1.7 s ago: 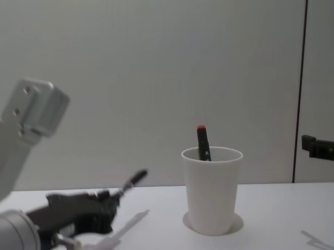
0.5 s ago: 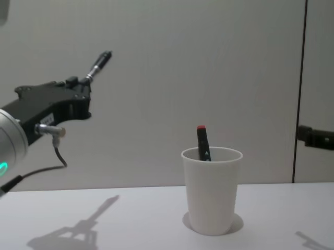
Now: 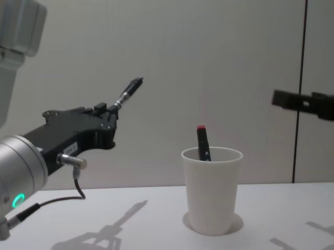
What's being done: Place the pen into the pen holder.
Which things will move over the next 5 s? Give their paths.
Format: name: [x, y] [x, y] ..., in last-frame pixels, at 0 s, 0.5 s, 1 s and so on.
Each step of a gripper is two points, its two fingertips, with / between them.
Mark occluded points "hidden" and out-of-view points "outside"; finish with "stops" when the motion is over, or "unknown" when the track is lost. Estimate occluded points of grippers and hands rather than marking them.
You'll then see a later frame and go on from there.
black and silver pen: [121, 101] [127, 85] [131, 63] [132, 42] [133, 37] [133, 35] [132, 33] [132, 30] stops
left gripper: [102, 106]/[115, 108] [108, 89]/[121, 93] [112, 67]/[125, 70] [111, 45]/[126, 48] [111, 41]/[126, 44] [112, 39]/[126, 43] [111, 37]/[125, 41] [109, 35]/[124, 40] stops
right gripper: [275, 97]/[314, 100] [255, 82]/[288, 95] [235, 74]/[262, 98] [216, 65]/[235, 100] [196, 51]/[211, 93] [180, 54]/[197, 93] [166, 36]/[183, 79] [153, 18]/[169, 66] [142, 8]/[156, 60] [129, 6]/[144, 58] [122, 3]/[137, 55]

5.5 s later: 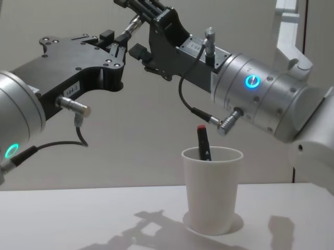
black and silver pen: [132, 29] [132, 29] [133, 30] [134, 31] [139, 26] [158, 10] [183, 1] [218, 14] [249, 49] [267, 81] [249, 87]
left gripper: [109, 33]/[124, 38] [109, 33]/[124, 38] [109, 34]/[124, 39] [108, 33]/[126, 39] [102, 29]/[134, 40] [92, 27]/[143, 44] [87, 26]/[149, 47] stops
right gripper: [117, 0]/[133, 51] [118, 6]/[131, 41] [120, 12]/[129, 35] [122, 18]/[128, 31] [129, 17]/[135, 29] [157, 6]/[163, 11] [187, 0]/[194, 0] [217, 4]/[226, 5] [242, 28]/[252, 31] [257, 66]/[270, 69] [239, 73]/[253, 75]

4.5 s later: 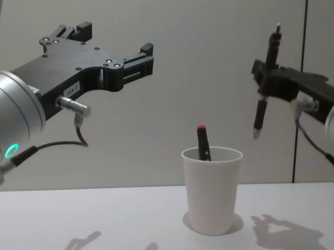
black and silver pen: [267, 81] [249, 87] [237, 89] [226, 98] [213, 136] [202, 179] stops
left gripper: [87, 26]/[149, 47] [87, 26]/[149, 47] [87, 26]/[149, 47] [87, 26]/[149, 47] [87, 26]/[149, 47] [87, 26]/[149, 47] [87, 26]/[149, 47] [87, 26]/[149, 47] [87, 26]/[149, 47] [87, 26]/[149, 47] [106, 73]/[160, 91]
right gripper: [257, 66]/[270, 69] [239, 73]/[253, 75] [226, 76]/[241, 76] [216, 85]/[230, 85] [203, 93]/[220, 92] [189, 95]/[214, 92] [181, 95]/[225, 88] [235, 82]/[285, 77] [297, 84]/[333, 83] [314, 86]/[333, 87] [294, 122]/[333, 121]

